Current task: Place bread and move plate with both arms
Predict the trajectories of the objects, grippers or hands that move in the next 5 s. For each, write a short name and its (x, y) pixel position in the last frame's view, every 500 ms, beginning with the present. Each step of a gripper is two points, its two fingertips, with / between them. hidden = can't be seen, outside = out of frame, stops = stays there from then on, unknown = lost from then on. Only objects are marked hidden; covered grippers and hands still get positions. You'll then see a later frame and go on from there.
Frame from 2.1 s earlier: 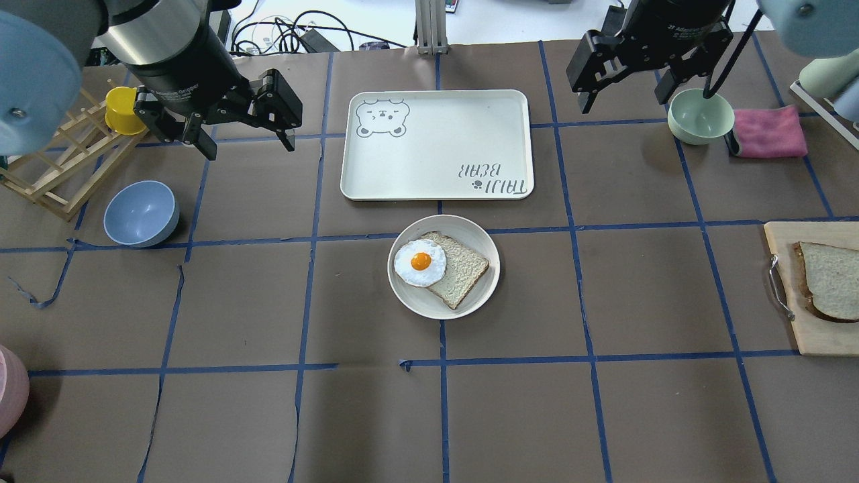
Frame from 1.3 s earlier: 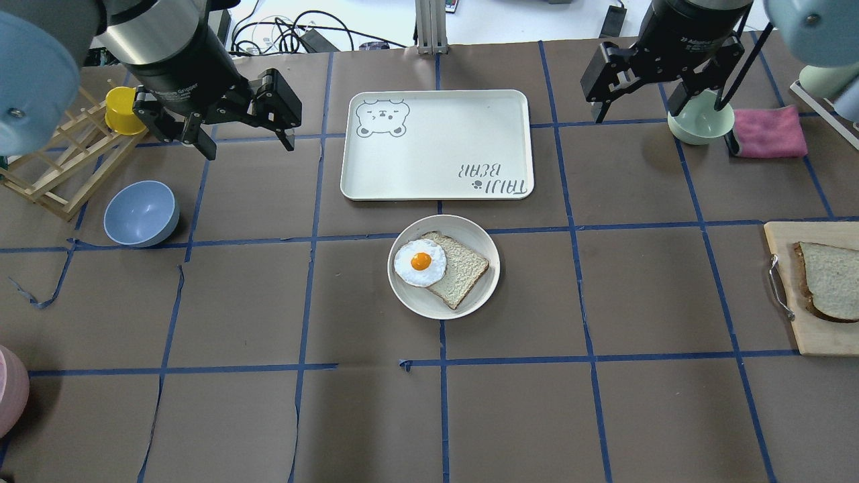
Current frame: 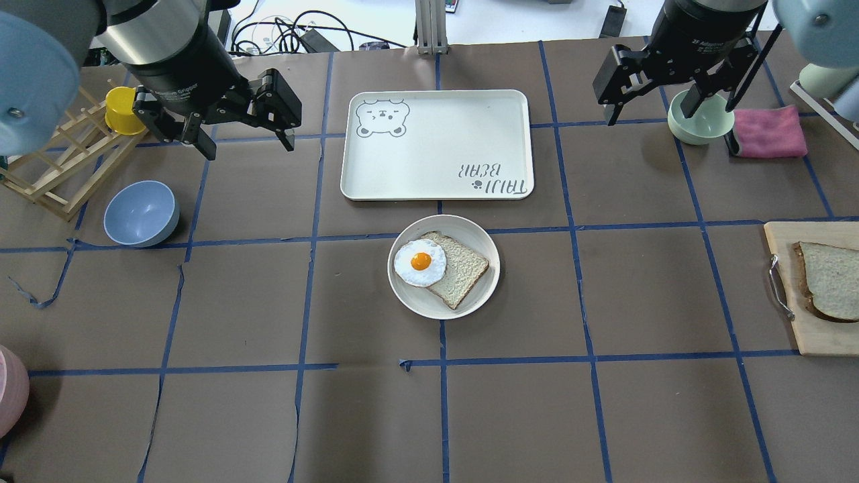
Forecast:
robot's right gripper: (611, 119)/(682, 113) (609, 119)/(680, 113) (604, 127)/(676, 123) (606, 126)/(678, 124) (608, 125)/(681, 124) (649, 138)/(721, 137) (679, 145)/(749, 144) (753, 218)/(815, 218) (775, 274)/(825, 275) (798, 282)/(827, 282) (798, 281)/(822, 281)

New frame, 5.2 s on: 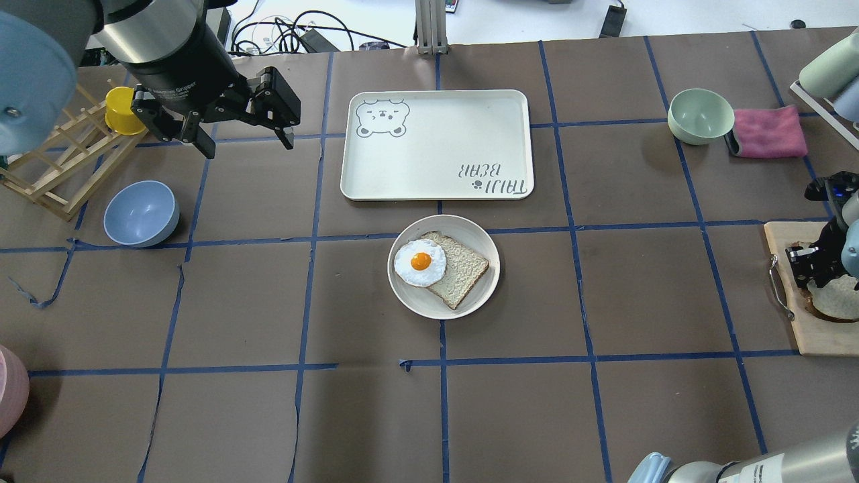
bread slice with dark crust: (833, 282) (837, 282) (845, 281) (814, 265) (715, 217) (562, 225) (472, 251) (446, 269) (443, 273) (436, 271) (434, 270)
robot's right gripper: (799, 281)/(819, 281) (809, 281)/(813, 281) (819, 277)/(822, 277) (801, 253)/(803, 252) (706, 196)/(709, 195) (529, 205)/(531, 205) (446, 237)/(448, 237) (423, 256)/(425, 256) (425, 267)/(427, 267) (417, 263)/(422, 264) (405, 244)/(437, 246)

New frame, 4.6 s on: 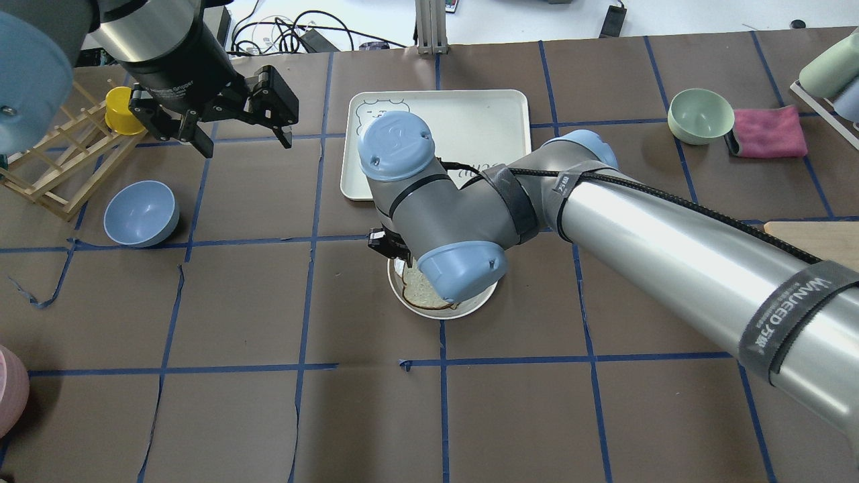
bread slice with dark crust: (434, 270) (434, 270) (434, 270) (434, 270) (434, 270) (434, 270) (431, 271) (426, 272) (427, 255) (427, 216) (428, 183)
round white plate: (444, 266) (444, 266) (444, 266) (444, 266) (444, 266) (444, 266) (441, 266) (435, 267) (435, 253) (432, 216) (433, 182)
pale bread slice: (452, 268) (452, 268) (452, 268) (452, 268) (452, 268) (452, 268) (450, 269) (445, 270) (444, 255) (441, 217) (441, 183)
fried egg: (420, 262) (420, 262) (420, 262) (420, 262) (420, 262) (420, 262) (420, 262) hidden hidden (411, 214) (412, 180)
robot's left gripper: (214, 151)/(286, 141) (214, 148)/(285, 139) (243, 181)/(307, 172) (300, 228)/(349, 214) (343, 256)/(386, 241) (355, 273)/(395, 262) (367, 283)/(395, 276) (378, 283)/(387, 281) (381, 267)/(384, 266) (380, 225)/(382, 223) (383, 162)/(384, 160)
robot's right gripper: (413, 262)/(425, 263) (415, 227)/(448, 229) (485, 168)/(536, 167) (537, 134)/(601, 129) (572, 120)/(642, 108) (579, 125)/(647, 111) stops

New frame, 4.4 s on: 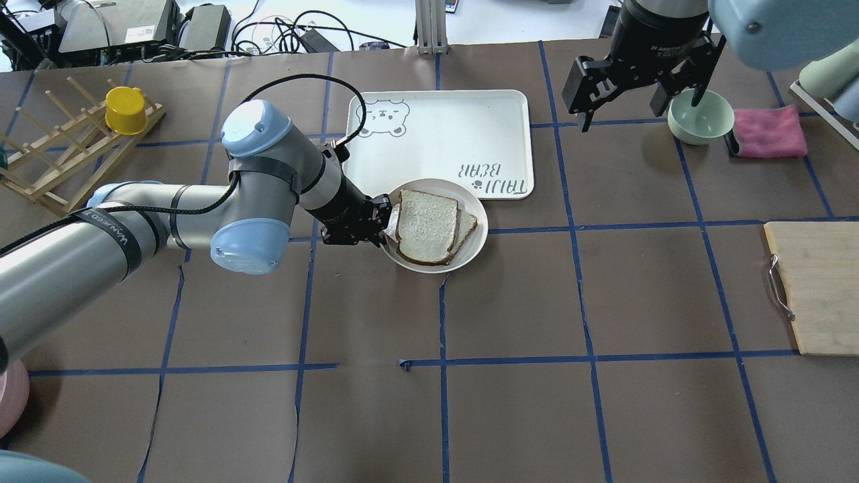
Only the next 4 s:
bread slice with dark crust: (427, 225) (428, 192) (429, 159) (429, 131) stops
round white plate: (432, 225) (433, 191) (433, 157) (434, 129) stops
pale bread slice: (442, 227) (441, 192) (441, 158) (440, 130) stops
fried egg: (411, 223) (412, 189) (413, 156) (413, 129) stops
robot's left gripper: (379, 239)/(382, 238) (381, 178)/(383, 177) (387, 140)/(388, 139) (384, 145)/(387, 143) (346, 149)/(382, 130) (278, 157)/(338, 144) (209, 173)/(281, 169) (199, 170)/(273, 167) (196, 169)/(270, 166)

